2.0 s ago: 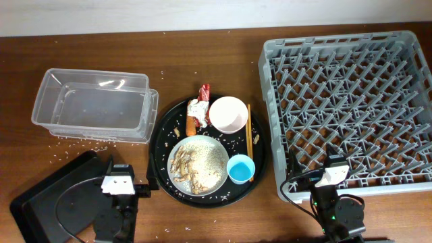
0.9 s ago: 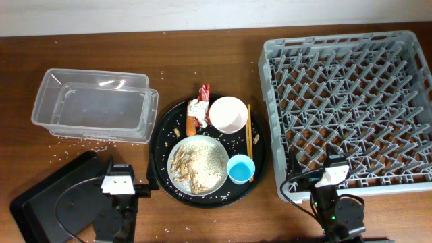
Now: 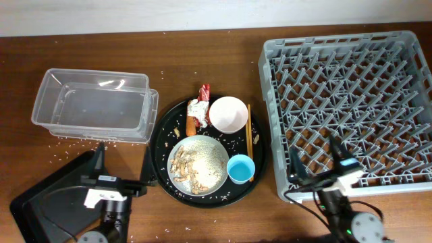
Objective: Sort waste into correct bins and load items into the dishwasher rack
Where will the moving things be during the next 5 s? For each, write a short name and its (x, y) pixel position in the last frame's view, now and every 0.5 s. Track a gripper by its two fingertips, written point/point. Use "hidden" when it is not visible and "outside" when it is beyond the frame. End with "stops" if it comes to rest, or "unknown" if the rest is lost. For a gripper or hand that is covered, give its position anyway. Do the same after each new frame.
blue cup: (240, 169) (240, 169) (240, 169) (240, 169) (242, 160) (239, 143) (234, 126) (229, 109) (241, 100) (274, 102) (345, 132)
robot's left gripper: (104, 142)/(146, 146) (106, 107)/(151, 115) (154, 103)/(187, 112) (220, 154)/(236, 168) (233, 165)/(233, 165) (215, 112)/(215, 112) (215, 100)/(215, 100) (214, 99)/(214, 99) (216, 99)/(215, 100) (210, 101)/(217, 104) (208, 102)/(216, 105)
robot's right gripper: (294, 146)/(330, 135) (292, 113)/(331, 104) (268, 106)/(302, 99) (299, 101)/(334, 111) (294, 105)/(329, 112) (277, 112)/(304, 108) (241, 118)/(253, 94) (225, 121)/(233, 96) (229, 119)/(235, 100) (288, 107)/(305, 101) (372, 135)/(391, 150)

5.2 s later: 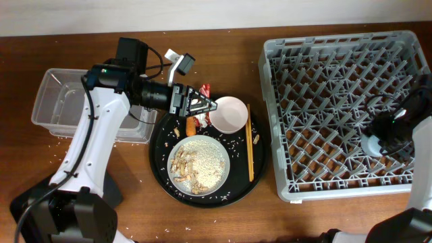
pink bowl: (228, 114) (228, 114) (228, 114) (227, 114) (226, 114) (227, 113) (386, 79) (374, 82) (345, 81) (325, 90) (319, 94)
robot's left gripper: (207, 102)/(216, 106) (196, 101)/(205, 103) (89, 116)/(133, 108) (74, 123)/(120, 111) (77, 144)/(123, 132) (77, 156)/(123, 144) stops
robot's right gripper: (367, 135)/(389, 152) (340, 106)/(365, 120) (247, 112)/(268, 112) (238, 112)/(248, 112) (242, 116)/(243, 116) (277, 83)/(277, 83) (384, 84)/(384, 84) (383, 87)/(383, 87) (341, 80)/(341, 80) (297, 85)/(318, 78) (242, 126)/(249, 123)

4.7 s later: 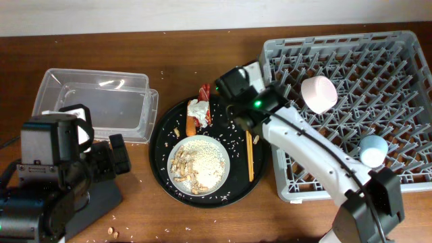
wooden chopstick: (248, 143) (245, 144) (243, 145) (246, 127) (265, 104) (283, 112) stops
wooden chopstick: (250, 142) (252, 140) (253, 139) (254, 136) (254, 134) (254, 134) (254, 134) (254, 129) (271, 106) (285, 104) (283, 113)
robot's right gripper: (259, 99)/(277, 91) (243, 139)/(250, 137) (243, 146)/(250, 143) (241, 143)/(241, 143) (282, 86)/(283, 86) (256, 110)/(271, 105) (249, 135)/(258, 132) (252, 135)/(252, 135) (270, 96)/(270, 96) (273, 105)/(287, 102) (284, 123)/(323, 107)

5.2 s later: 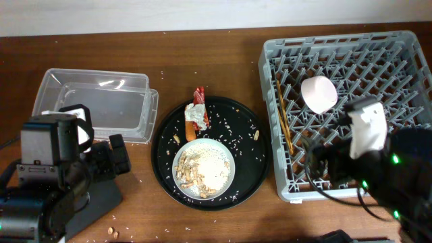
crumpled white tissue: (195, 115) (195, 115) (195, 115) (195, 115) (195, 115) (195, 115) (195, 115) (191, 116) (149, 119) (121, 121) (120, 121)
robot's left gripper: (77, 156)/(123, 144) (77, 156)/(123, 145) (77, 156)/(123, 144) (77, 156)/(123, 144) (78, 156)/(123, 144) (158, 103)/(190, 97) (180, 107)/(198, 106) (186, 113)/(186, 113) (106, 84)/(111, 82) (174, 94)/(195, 94) (197, 109)/(205, 110)
robot's right gripper: (302, 138)/(345, 123) (305, 140)/(345, 134) (298, 149)/(333, 146) stops

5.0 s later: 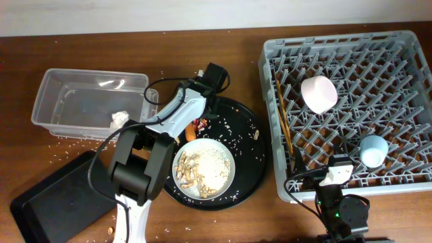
red wrapper: (201, 109) (176, 103) (130, 106) (128, 106) (128, 106) (128, 106) hidden hidden hidden (128, 106) (128, 106)
carrot: (190, 124) (190, 124) (190, 124) (190, 124) (191, 124) (174, 126) (131, 128) hidden hidden hidden hidden
robot's left gripper: (199, 109)/(203, 110) (153, 80)/(153, 80) (128, 99)/(143, 95) (178, 125)/(189, 125) (185, 129)/(196, 128) (184, 125)/(190, 125) (121, 136)/(129, 134) (87, 177)/(92, 172) (92, 189)/(100, 170) (173, 132)/(192, 133) (223, 166)/(236, 177)

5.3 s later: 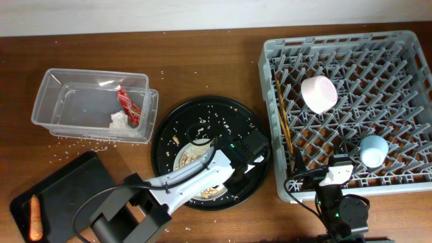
grey plate: (205, 169) (204, 165) (198, 132) (158, 130) (122, 132) (103, 151) (87, 166) (82, 164) (87, 142) (150, 106) (213, 71)
rice and peanut shell scraps: (203, 171) (203, 167) (196, 133) (155, 131) (120, 136) (103, 166) (90, 191) (89, 195) (87, 192) (85, 192) (82, 191)
robot's left gripper: (226, 174)/(238, 187) (227, 184)/(227, 184) (219, 149)/(219, 149) (201, 137)/(201, 137) (151, 142)/(151, 142) (128, 163)/(128, 163) (110, 152)/(110, 152) (89, 159)/(89, 159) (82, 152)/(82, 152) (92, 144)/(92, 144) (199, 79)/(199, 79)

